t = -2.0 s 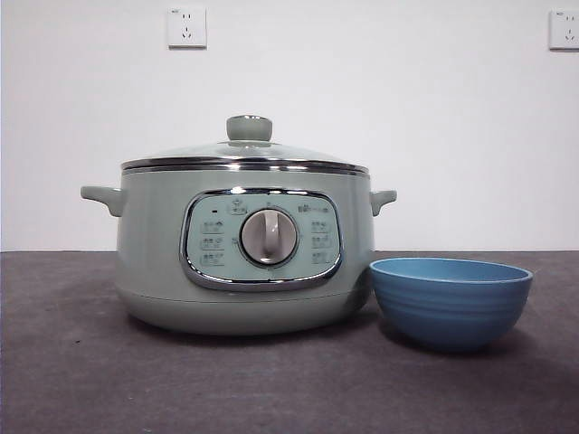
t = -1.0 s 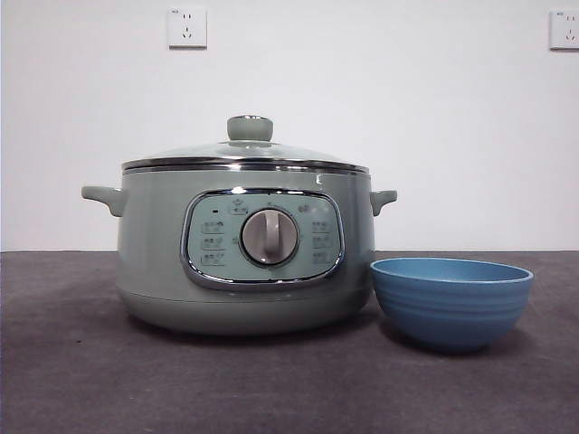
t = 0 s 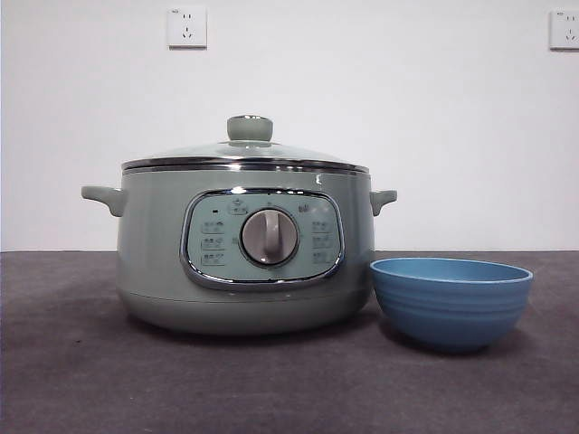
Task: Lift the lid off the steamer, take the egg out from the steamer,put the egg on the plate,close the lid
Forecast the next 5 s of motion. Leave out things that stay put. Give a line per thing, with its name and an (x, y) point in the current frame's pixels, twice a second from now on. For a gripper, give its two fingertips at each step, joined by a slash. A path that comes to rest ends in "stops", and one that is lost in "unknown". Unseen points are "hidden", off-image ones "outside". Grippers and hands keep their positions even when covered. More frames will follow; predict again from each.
glass lid with green knob: (246, 150) (246, 150) (246, 150) (246, 150) (246, 150) (246, 150) (246, 150) (242, 135) (188, 0) hidden hidden
left gripper: outside outside outside (197, 44)/(253, 4) (227, 128)/(286, 107) (225, 145)/(288, 138) (232, 142)/(281, 138) (230, 115)/(277, 113) outside outside outside
right gripper: outside outside outside outside outside outside outside outside (511, 0)/(546, 4) (345, 3)/(397, 69) (207, 142)/(285, 166)

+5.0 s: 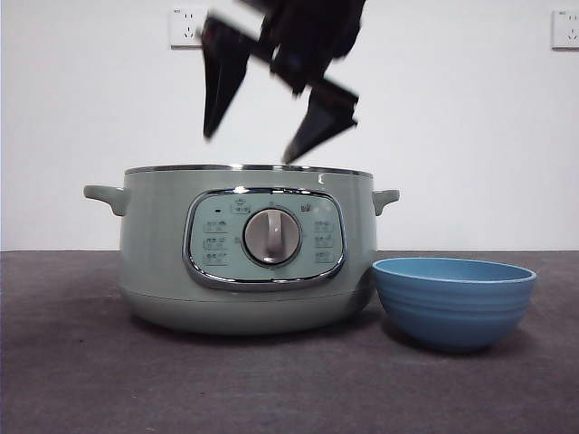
brown egg: hidden hidden hidden hidden hidden (425, 39) (446, 190) hidden hidden hidden hidden
right gripper: (207, 138)/(285, 163) (209, 220)/(279, 233) (206, 243)/(267, 255) (211, 246)/(246, 255) (229, 223)/(263, 233) (368, 83)/(407, 94) (420, 206)/(462, 209) (420, 302)/(461, 304) (423, 316)/(461, 320) (399, 275)/(460, 282) outside

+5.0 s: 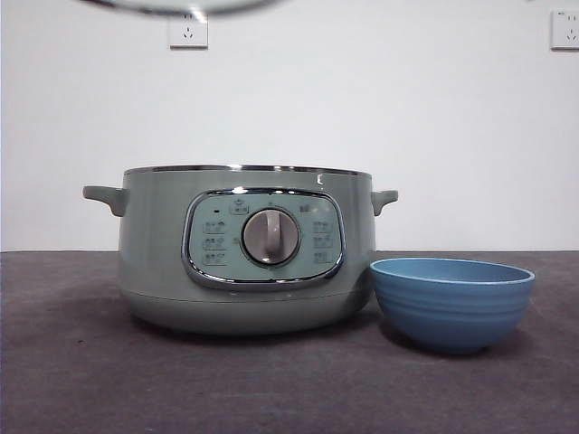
glass lid with green knob: (177, 0) (236, 101) (243, 132) (244, 141) (247, 147) stops
left gripper: outside (227, 80)/(278, 80) (231, 109)/(281, 111) (232, 123)/(281, 124) (234, 133)/(283, 135) (233, 136)/(281, 138) (233, 137)/(281, 139) (229, 141)/(288, 142) (227, 136)/(287, 128) (203, 66)/(261, 47) outside

